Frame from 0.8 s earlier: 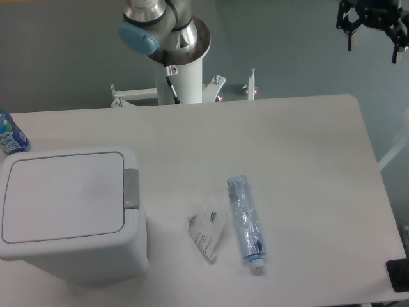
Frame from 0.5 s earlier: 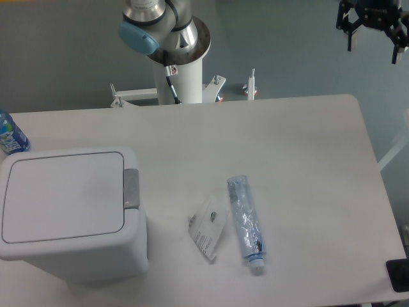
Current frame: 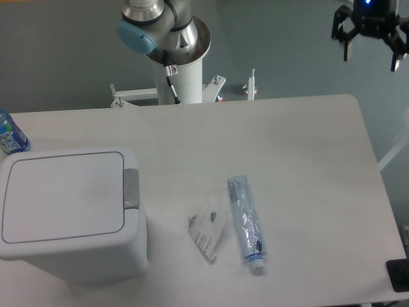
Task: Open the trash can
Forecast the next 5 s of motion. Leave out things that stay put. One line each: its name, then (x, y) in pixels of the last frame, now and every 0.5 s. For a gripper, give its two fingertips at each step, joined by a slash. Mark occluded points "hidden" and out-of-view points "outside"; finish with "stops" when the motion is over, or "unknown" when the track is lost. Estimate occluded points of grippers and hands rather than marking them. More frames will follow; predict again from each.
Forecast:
gripper: (396, 65)/(350, 57) (396, 87)/(345, 86) (381, 106)/(329, 113) (358, 125)/(308, 136) (310, 156)/(264, 164) (270, 172)/(225, 176) (236, 183)/(190, 184) (218, 191)/(171, 191) (203, 193)/(156, 192) (196, 194)/(148, 192) (188, 195)/(141, 193)

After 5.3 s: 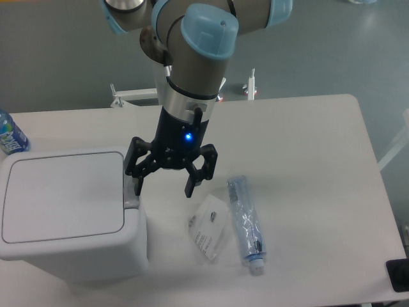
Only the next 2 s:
white trash can lid: (64, 196) (52, 195) (40, 193) (26, 192) (13, 191)
gripper: (186, 195)/(139, 193) (187, 195)/(140, 193) (187, 196)/(140, 194) (187, 196)/(140, 194) (221, 187)/(169, 186)

